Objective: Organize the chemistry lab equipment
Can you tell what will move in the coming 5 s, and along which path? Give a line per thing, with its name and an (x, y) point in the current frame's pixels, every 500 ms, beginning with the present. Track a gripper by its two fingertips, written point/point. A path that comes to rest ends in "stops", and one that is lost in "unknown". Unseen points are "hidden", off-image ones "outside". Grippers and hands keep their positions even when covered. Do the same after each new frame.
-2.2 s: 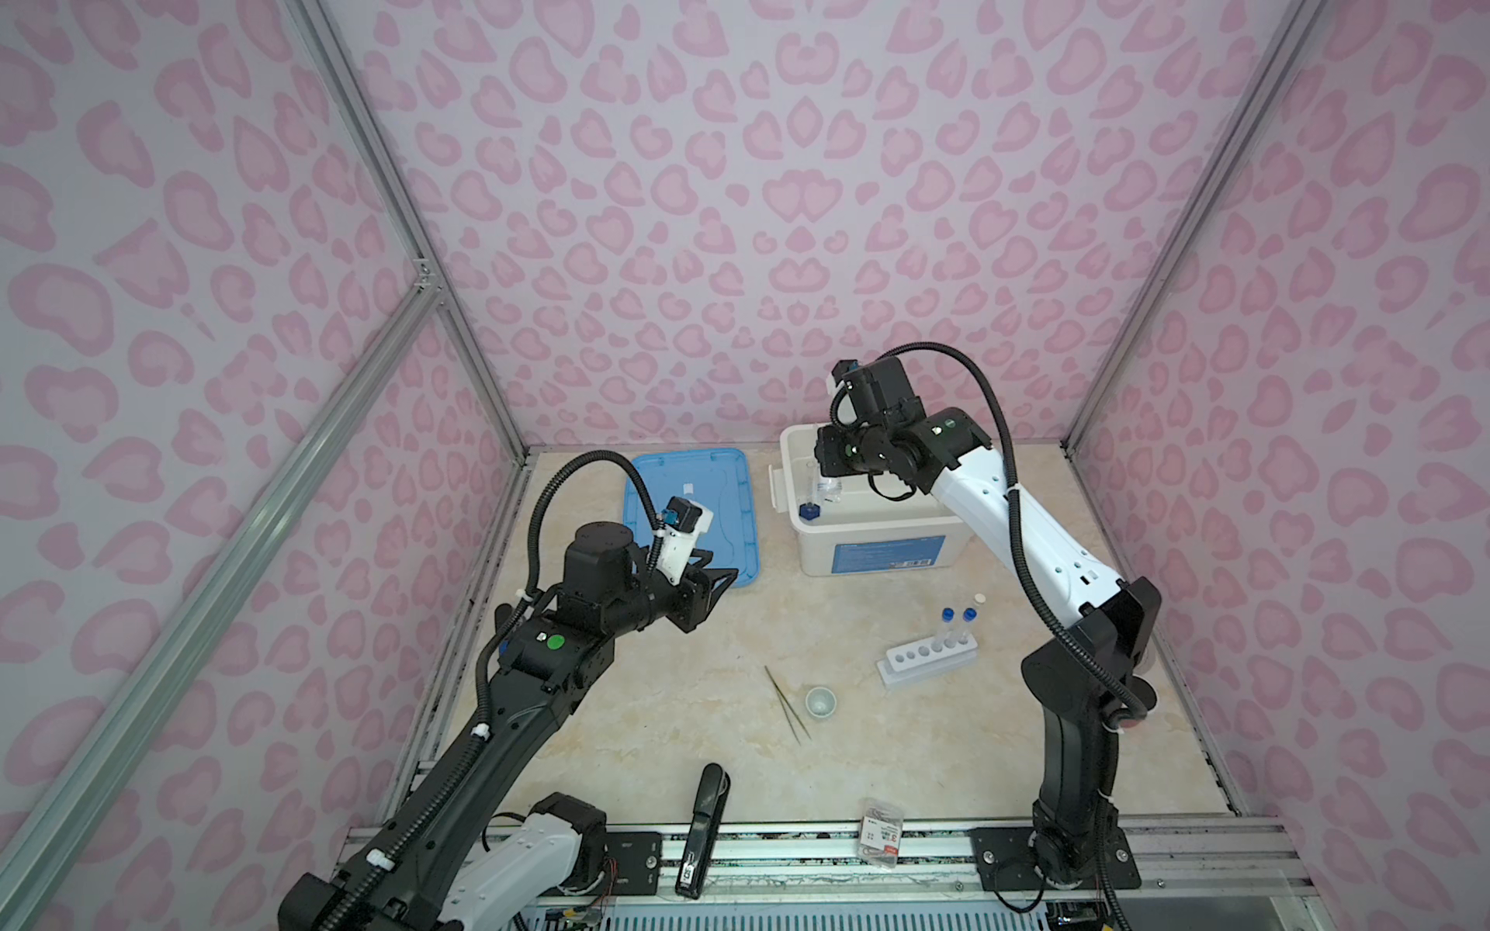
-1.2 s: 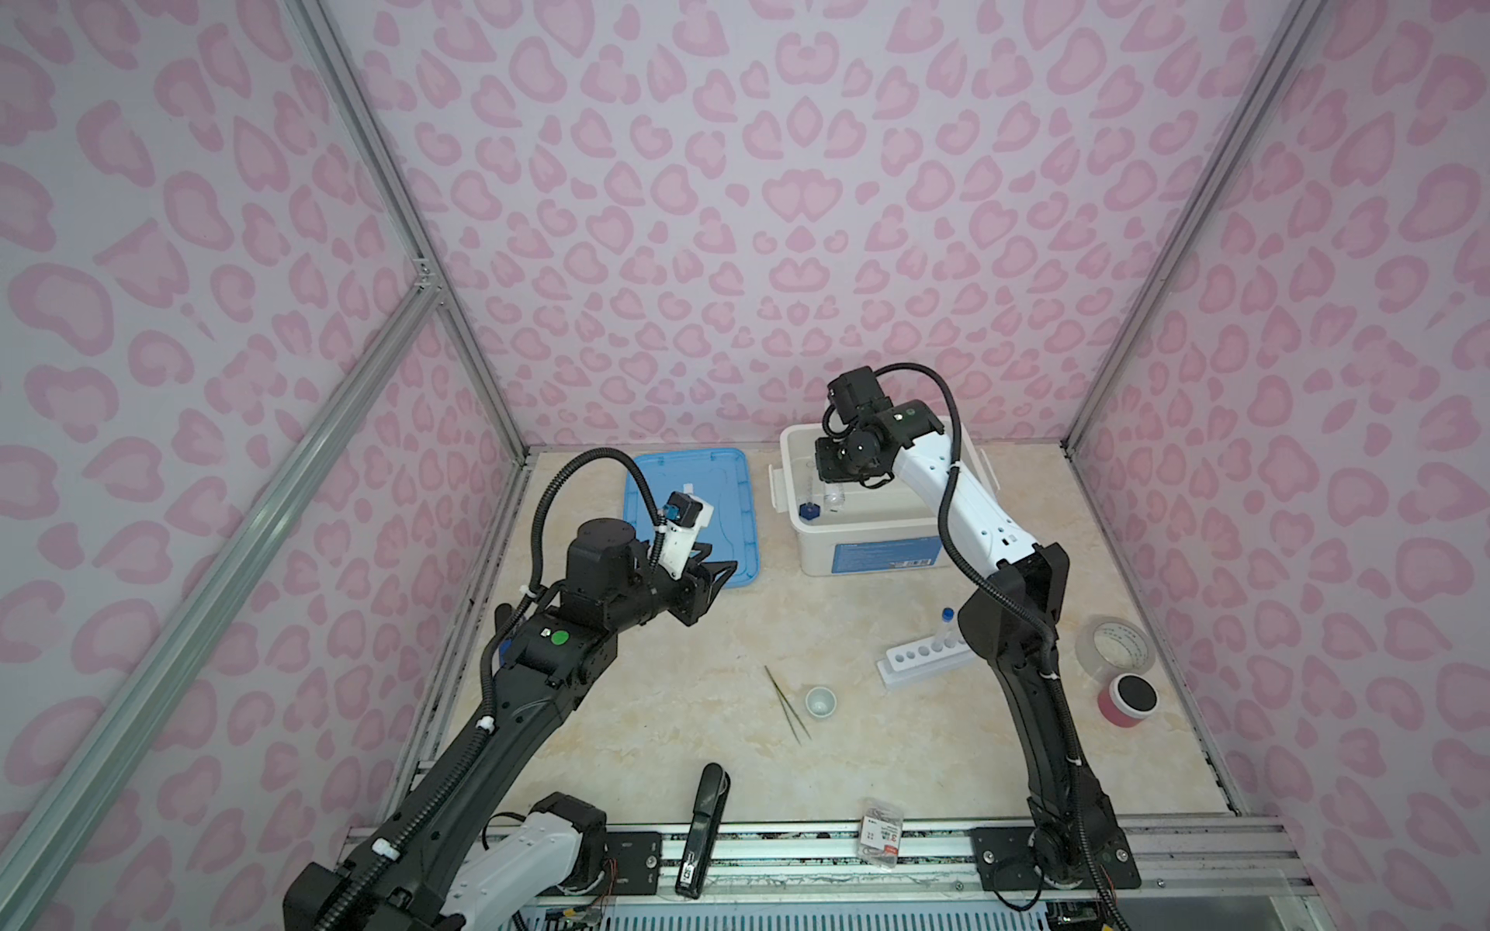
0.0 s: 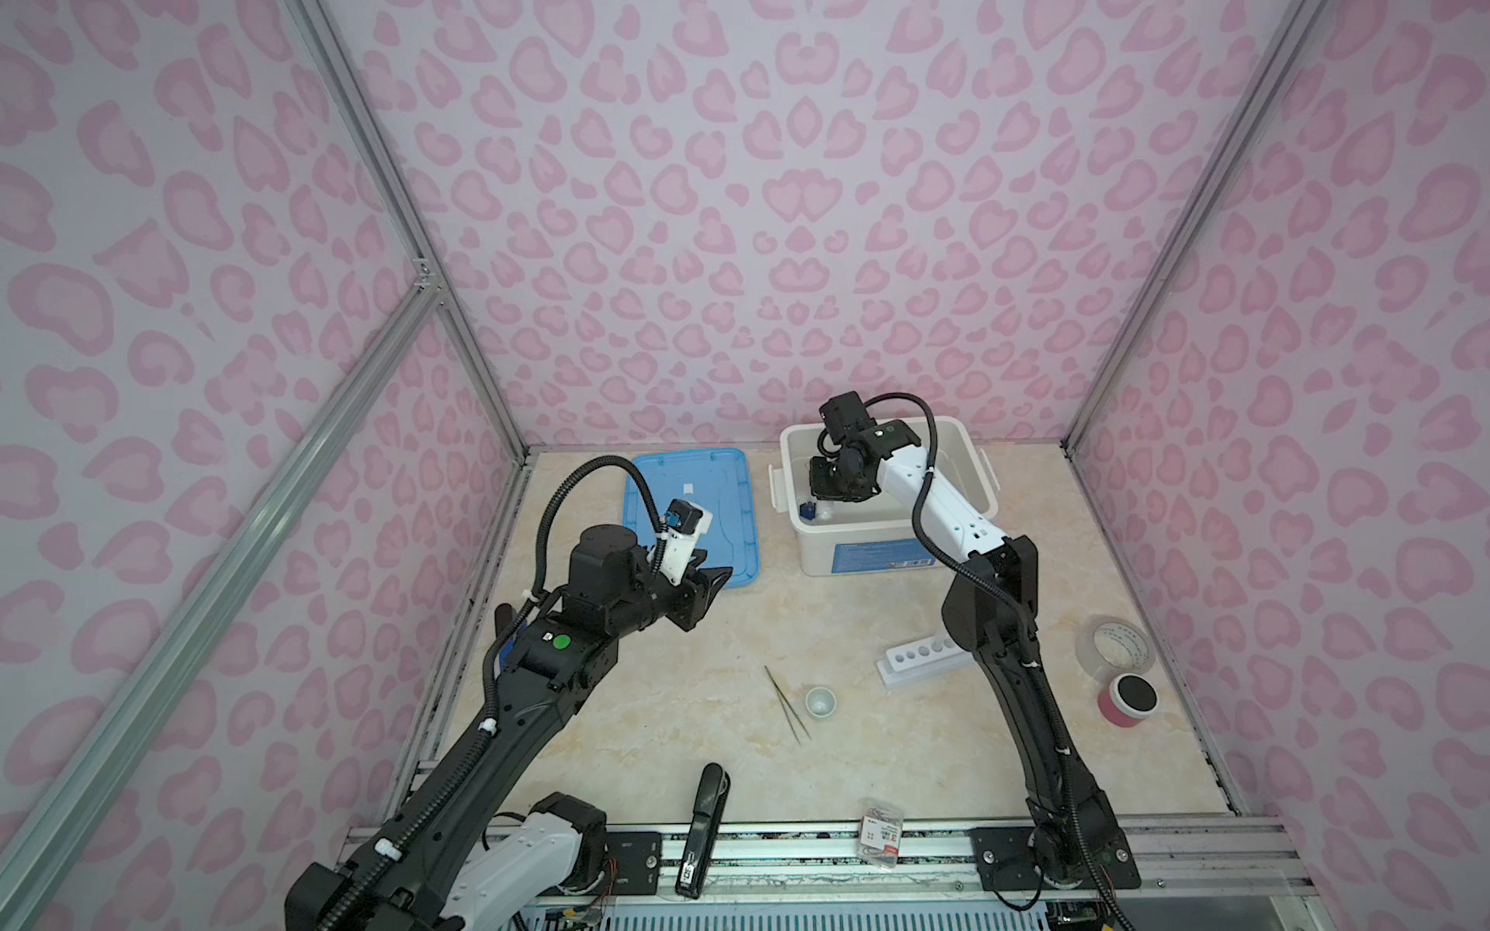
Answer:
robot's left gripper: (707, 555)/(730, 570) (705, 557)/(728, 573) (704, 557)/(727, 573) (703, 557)/(726, 573) (703, 558)/(726, 574) (702, 560)/(725, 576) (701, 559)/(725, 575) (705, 560)/(727, 577) (707, 565)/(730, 582) (705, 590)/(727, 607) (702, 627)/(724, 648)
robot's right gripper: (817, 491)/(829, 491) (819, 496)/(831, 496) (819, 504)/(831, 504) (819, 511)/(831, 512) (818, 517)/(832, 518) (816, 517)/(834, 518) (819, 494)/(840, 496) (837, 464)/(858, 464) (831, 516)/(856, 504) (794, 598)/(813, 584) (769, 663)/(785, 651)

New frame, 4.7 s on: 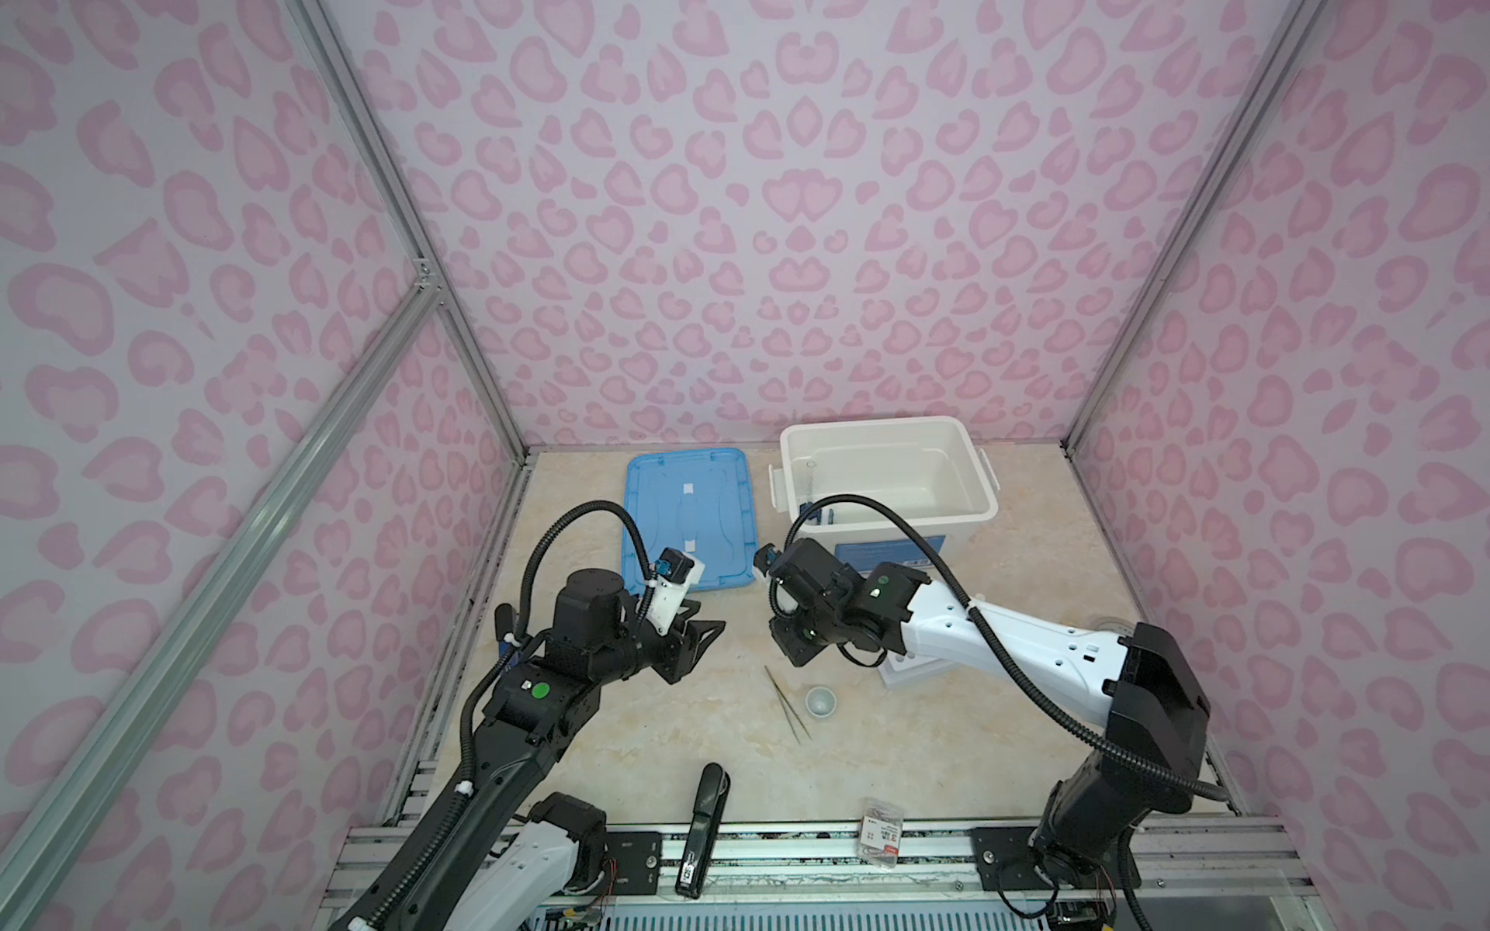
metal tweezers: (787, 703) (787, 703) (787, 703) (787, 703) (787, 703) (798, 684) (796, 661) (813, 609) (834, 555) (861, 498) (872, 472)
robot's left gripper: (700, 607)/(722, 625) (702, 629)/(724, 651) (703, 634)/(726, 656) (703, 633)/(726, 655) (704, 634)/(726, 655) (704, 634)/(726, 655) (704, 634)/(726, 655) (706, 619)/(727, 639) (717, 598)/(738, 619) (742, 568)/(761, 590) (781, 548)/(797, 572)
robot's right gripper: (777, 636)/(794, 623) (768, 670)/(783, 660) (769, 685)/(783, 676) (768, 682)/(779, 675) (770, 676)/(774, 674) (781, 657)/(782, 656) (776, 632)/(777, 631) (784, 582)/(785, 582) (819, 520)/(820, 520) (849, 460)/(851, 460) (862, 435)/(863, 435)

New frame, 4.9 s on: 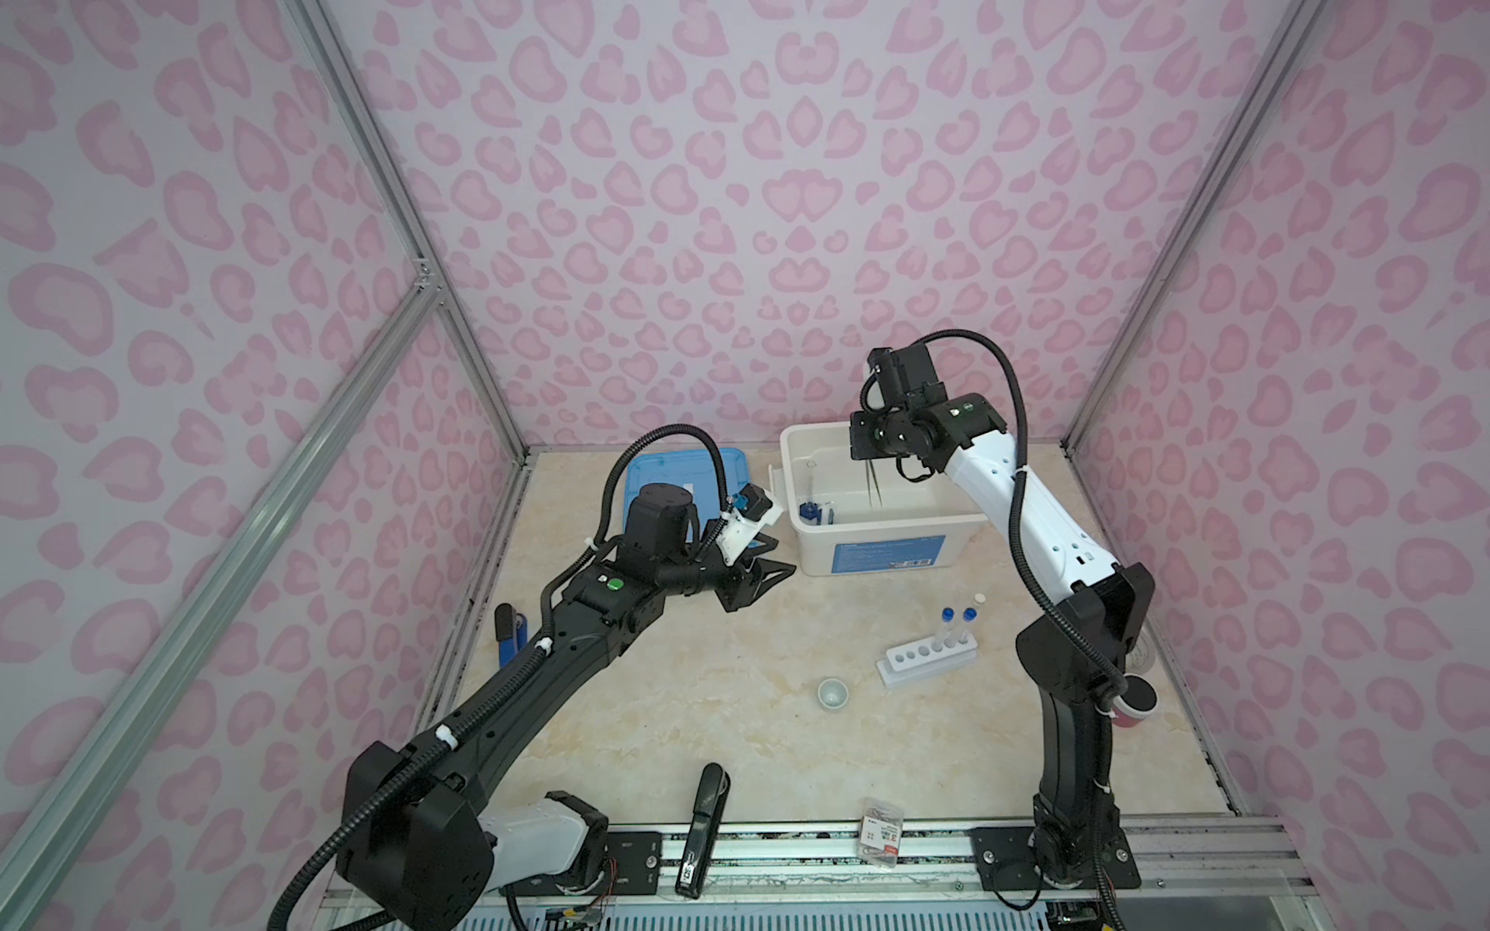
metal tweezers: (873, 472) (868, 468) (865, 483) (858, 501) (857, 513) (857, 518) (857, 522) (857, 527) stops
robot's right gripper: (863, 435)/(864, 435) (862, 435)/(863, 435) (857, 454)/(858, 454) (851, 470)/(852, 470) (853, 484)/(854, 484) (855, 490)/(856, 490) (855, 494)/(856, 494) (857, 498)/(858, 498) stops

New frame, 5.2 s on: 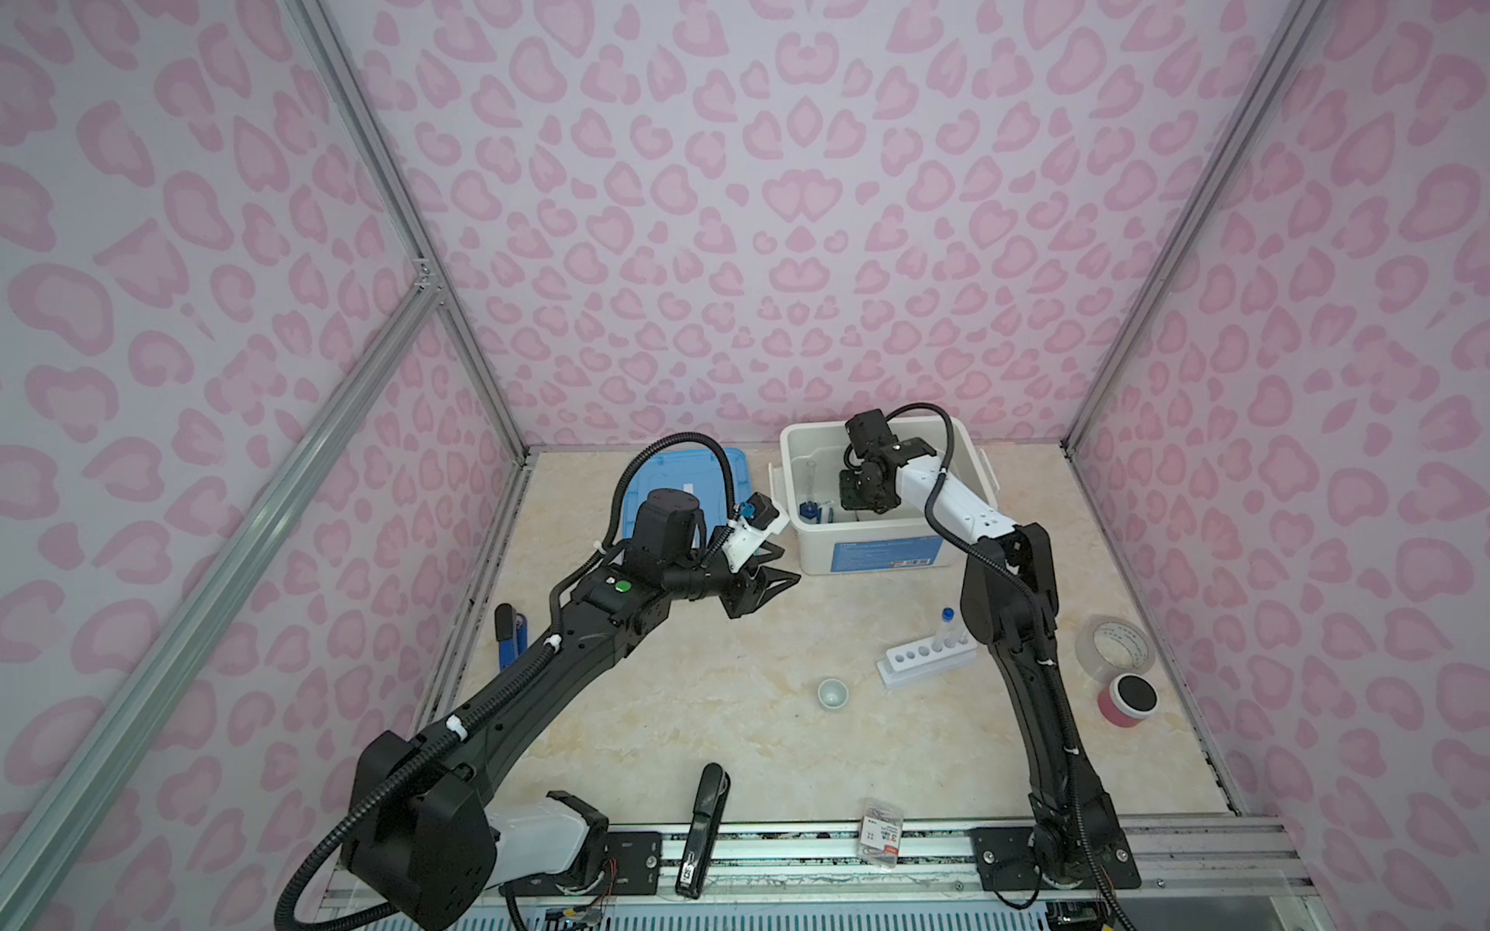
small round glass dish: (831, 694) (831, 694) (831, 694) (831, 694) (831, 694) (831, 694) (831, 694) (831, 694) (831, 694) (833, 670) (843, 618)
robot's left gripper: (784, 554)/(798, 578) (781, 548)/(796, 574) (768, 559)/(784, 586) (758, 569)/(776, 596) stops
robot's right gripper: (856, 499)/(862, 499) (866, 482)/(872, 482) (887, 466)/(895, 465) (895, 523)/(911, 518) (867, 600)/(882, 593) (833, 666)/(850, 655) (834, 687)/(849, 676) (832, 694)/(846, 684) (836, 695)/(843, 690) (834, 685)/(837, 682) (845, 609)/(848, 607)

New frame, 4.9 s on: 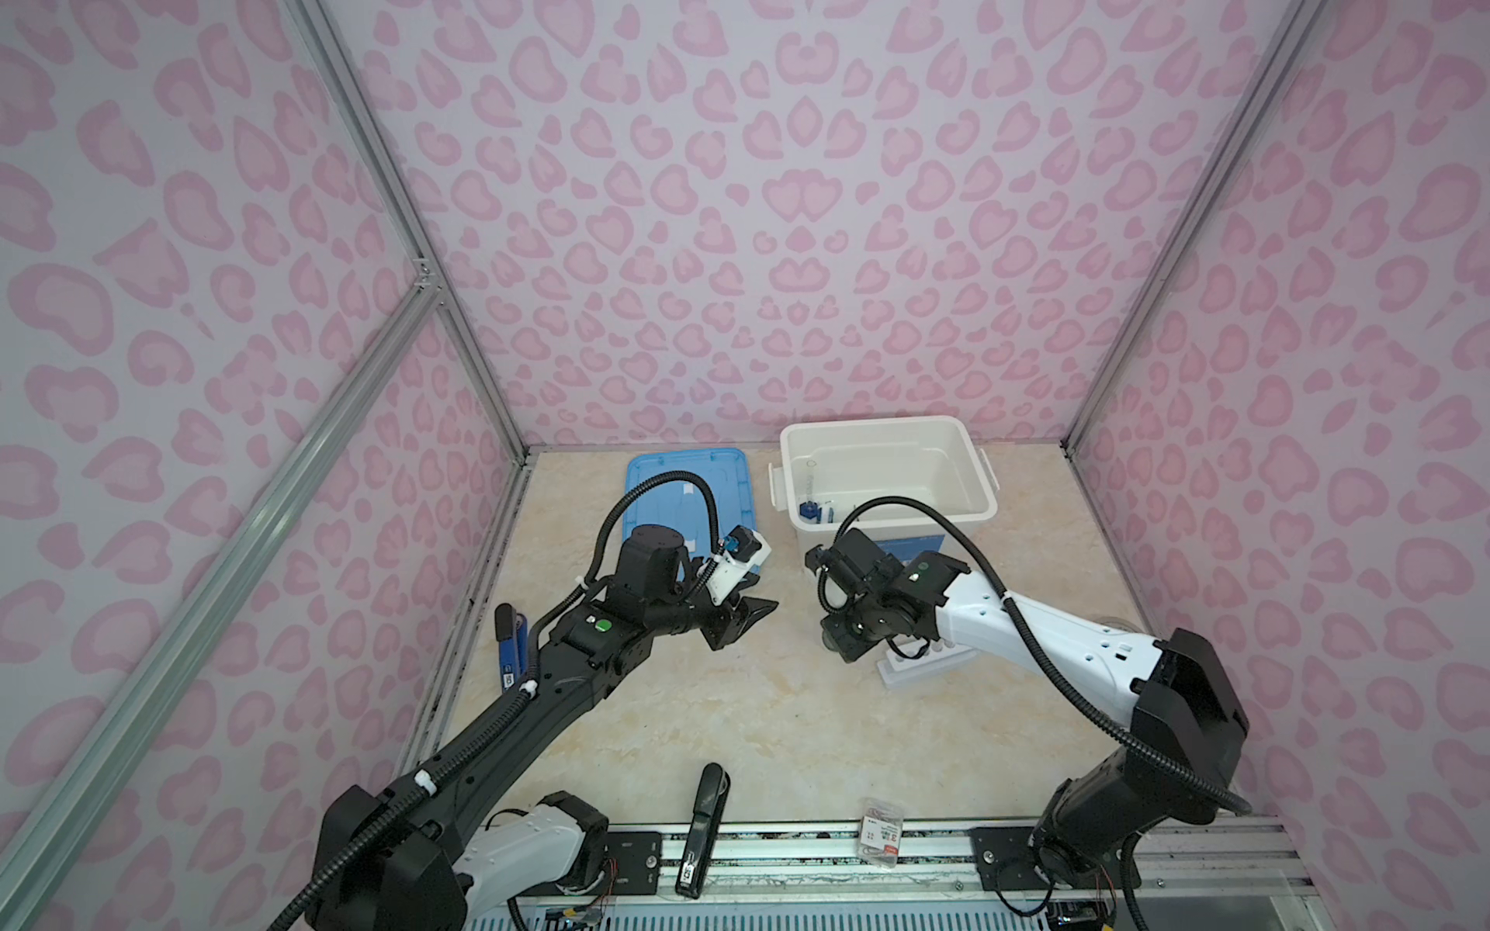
small round glass dish: (836, 638) (871, 538) (896, 472) (901, 463) (903, 482) (903, 493) (901, 503) stops
robot's left gripper: (759, 580)/(775, 605) (757, 579)/(774, 603) (755, 576)/(772, 601) (751, 571)/(768, 596) (750, 570)/(767, 594) (747, 569)/(765, 592) (746, 570)/(764, 594) (745, 571)/(764, 594) (745, 569)/(764, 592) (743, 567)/(762, 589) (724, 561)/(746, 582)
robot's right gripper: (840, 633)/(843, 631) (876, 531)/(879, 530) (903, 471)/(906, 470) (909, 465)/(912, 465) (913, 491)/(916, 491) (913, 502)/(916, 502) (909, 511)/(911, 511) (907, 514)/(910, 513) (902, 516)/(913, 514) (901, 503)/(916, 502) (909, 485)/(925, 483)

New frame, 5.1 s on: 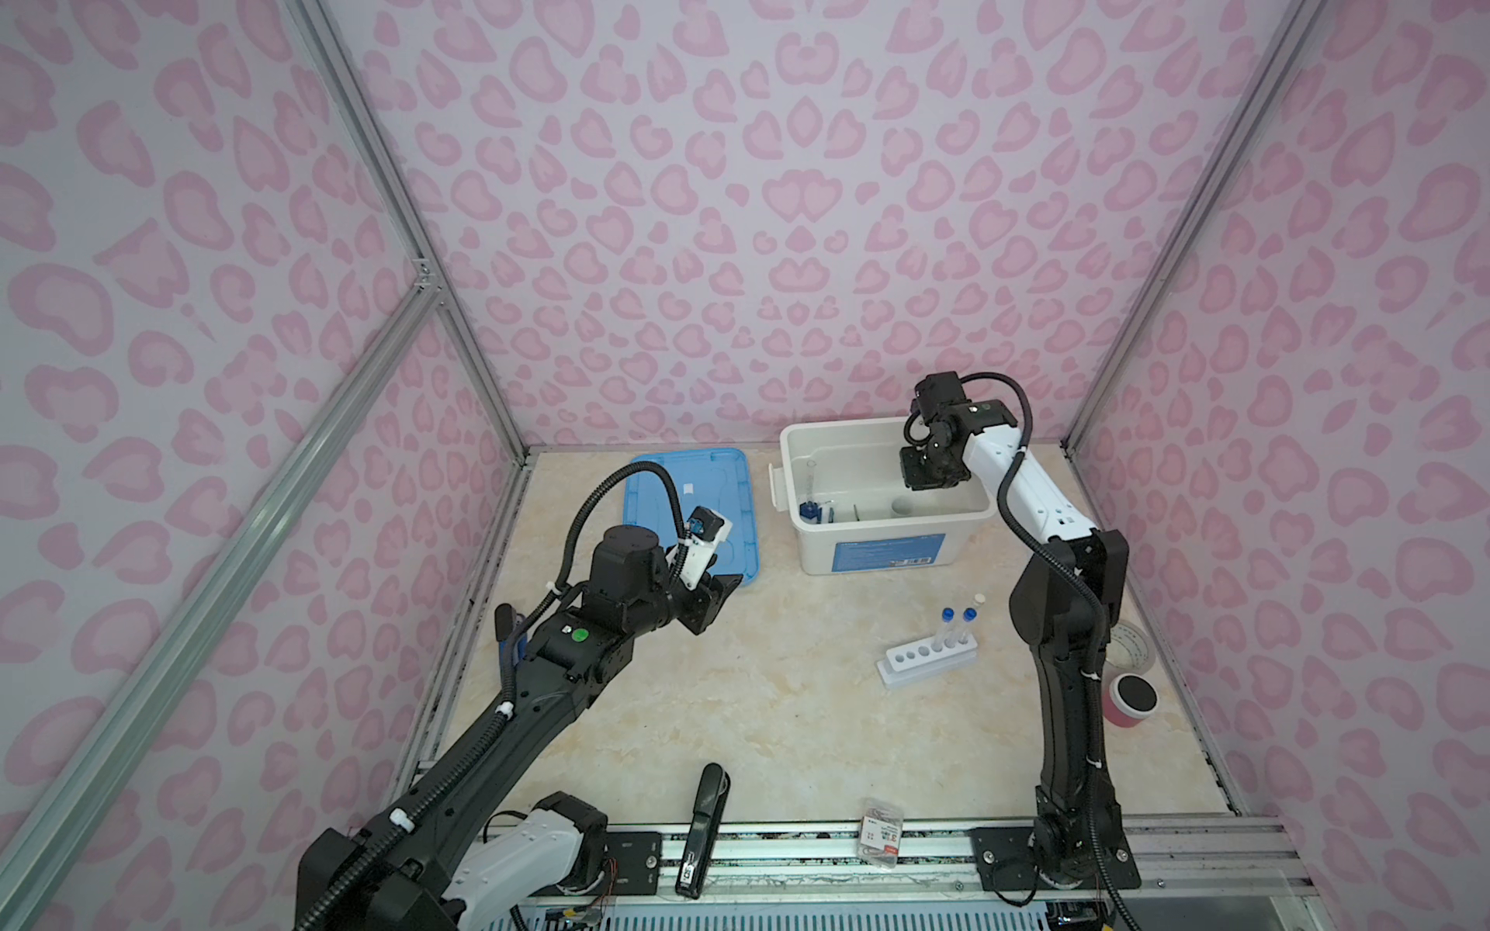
blue plastic lid: (692, 519) (692, 519) (692, 519) (692, 519) (692, 519) (692, 519) (692, 519) (684, 510) (663, 482) (662, 452) (682, 433)
robot's left gripper: (716, 559)/(739, 577) (633, 536)/(662, 538) (596, 565)/(621, 559) (602, 573)/(625, 567) (606, 577)/(625, 573) (614, 578)/(632, 574) (618, 576)/(628, 574) (621, 570)/(622, 570) (590, 533)/(591, 532) (566, 509)/(567, 509) (595, 511)/(597, 511)
robot's right gripper: (913, 482)/(929, 480) (933, 448)/(950, 446) (934, 457)/(952, 455) (928, 480)/(946, 478) (907, 486)/(923, 484) (900, 489)/(916, 486) (896, 491)/(912, 489) (892, 495)/(907, 492) (873, 501)/(888, 499) (846, 488)/(867, 484) (816, 478)/(839, 465)

